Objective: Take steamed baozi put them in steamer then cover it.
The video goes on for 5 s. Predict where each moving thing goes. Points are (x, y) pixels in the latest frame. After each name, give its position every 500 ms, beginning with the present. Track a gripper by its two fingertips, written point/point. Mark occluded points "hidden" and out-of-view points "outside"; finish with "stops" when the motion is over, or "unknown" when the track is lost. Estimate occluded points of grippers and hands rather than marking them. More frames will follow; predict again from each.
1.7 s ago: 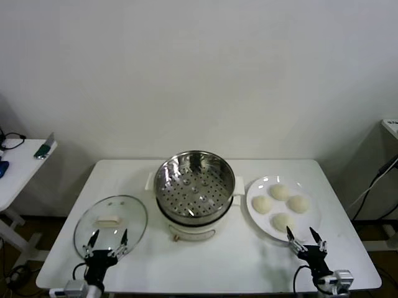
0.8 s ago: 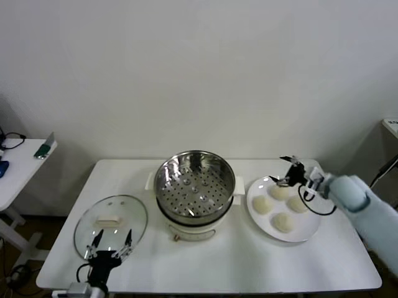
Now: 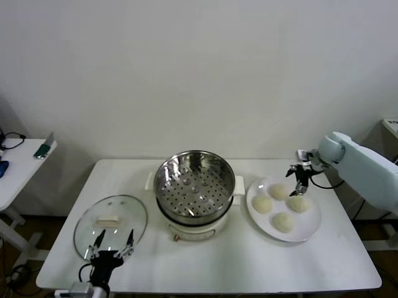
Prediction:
white baozi: (279, 192) (279, 192) (273, 181) (263, 163) (247, 150) (211, 157) (197, 165) (197, 170) stops
robot's right gripper: (287, 181)/(290, 199) (282, 182)/(286, 200) (280, 185)/(283, 200) (275, 172)/(279, 187) (220, 133)/(233, 145) (189, 157)/(208, 161) (190, 166)/(208, 169) (189, 170)/(209, 173) (201, 148)/(223, 158) (265, 157)/(277, 178) (270, 186)/(276, 207)

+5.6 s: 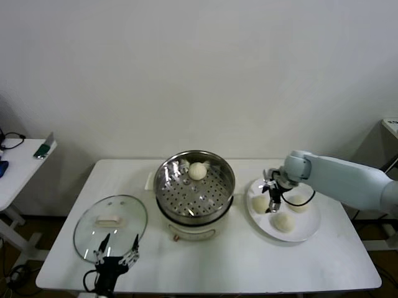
white baozi: (262, 204) (263, 198) (253, 156) (215, 162) (179, 178) (178, 183) (176, 187) stops
white baozi: (283, 222) (283, 222) (283, 222) (283, 222) (283, 222) (283, 222) (283, 222) (283, 222) (283, 222) (282, 222) (278, 204)
robot's right gripper: (265, 194)/(267, 213) (268, 189)/(269, 204) (253, 139)/(256, 156) (194, 153)/(197, 171) (181, 173)/(183, 191) (179, 173)/(181, 194) (236, 159)/(242, 180) (286, 190)/(293, 213) (288, 206)/(294, 228) (285, 213)/(289, 233) (282, 200)/(286, 217)

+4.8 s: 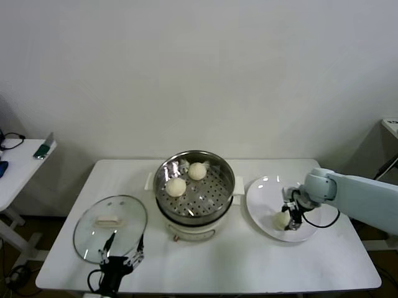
white baozi: (282, 221) (272, 178) (222, 181) (195, 199) (193, 206) stops
white baozi: hidden (298, 204) (298, 204) (298, 204) (298, 204) (298, 204) (298, 204) (298, 204) (298, 203) (297, 203) (266, 188)
robot's right gripper: (284, 213)/(287, 230) (264, 161)/(273, 177) (205, 170)/(224, 181) (188, 199)/(208, 205) (184, 200)/(208, 206) (208, 165)/(228, 179) (283, 164)/(294, 185) (303, 183)/(309, 203) (300, 194)/(305, 214) (299, 194)/(303, 212) (289, 175)/(293, 191)

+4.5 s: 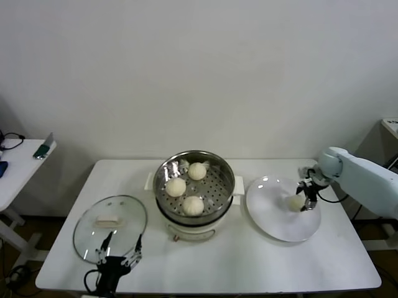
white baozi: (297, 203) (266, 188) (236, 173) (216, 168) (215, 177) (213, 186) (212, 189) stops
robot's left gripper: (111, 231)/(139, 233) (112, 230)/(140, 232) (114, 228)/(141, 231) (112, 230)/(140, 233) (114, 229)/(141, 232) (112, 228)/(139, 231) (107, 224)/(135, 226) (100, 212)/(129, 215) (78, 204)/(107, 212) (84, 213)/(98, 224) (95, 214)/(103, 226)
robot's right gripper: (299, 194)/(303, 212) (289, 175)/(293, 191) (238, 145)/(243, 163) (215, 168)/(221, 186) (214, 178)/(220, 196) (212, 173)/(220, 194) (212, 135)/(209, 157) (264, 120)/(247, 135) (314, 166)/(293, 173) (314, 205)/(292, 210) (319, 213)/(295, 217)

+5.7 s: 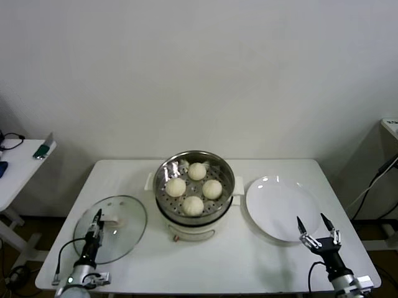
glass lid with cream handle: (110, 229) (105, 222) (97, 195) (119, 180) (160, 179) (201, 179) (198, 181) (194, 184) stops
robot's left gripper: (101, 209)/(104, 216) (101, 211)/(102, 212) (78, 180)/(79, 181) (103, 152)/(104, 154) (165, 155)/(165, 157) (191, 159)/(192, 160) (192, 164)/(192, 166) (188, 165)/(188, 166) (185, 165)/(186, 173) (178, 157)/(189, 176) (119, 156)/(147, 167)
robot's right gripper: (322, 215)/(298, 217) (324, 212)/(299, 214) (326, 212)/(301, 214) (325, 211)/(300, 213) (326, 206)/(300, 208) (329, 204)/(303, 205) (333, 205)/(306, 205) (332, 206)/(305, 207) (331, 206)/(305, 206) (326, 208)/(300, 208) (319, 211)/(294, 212)

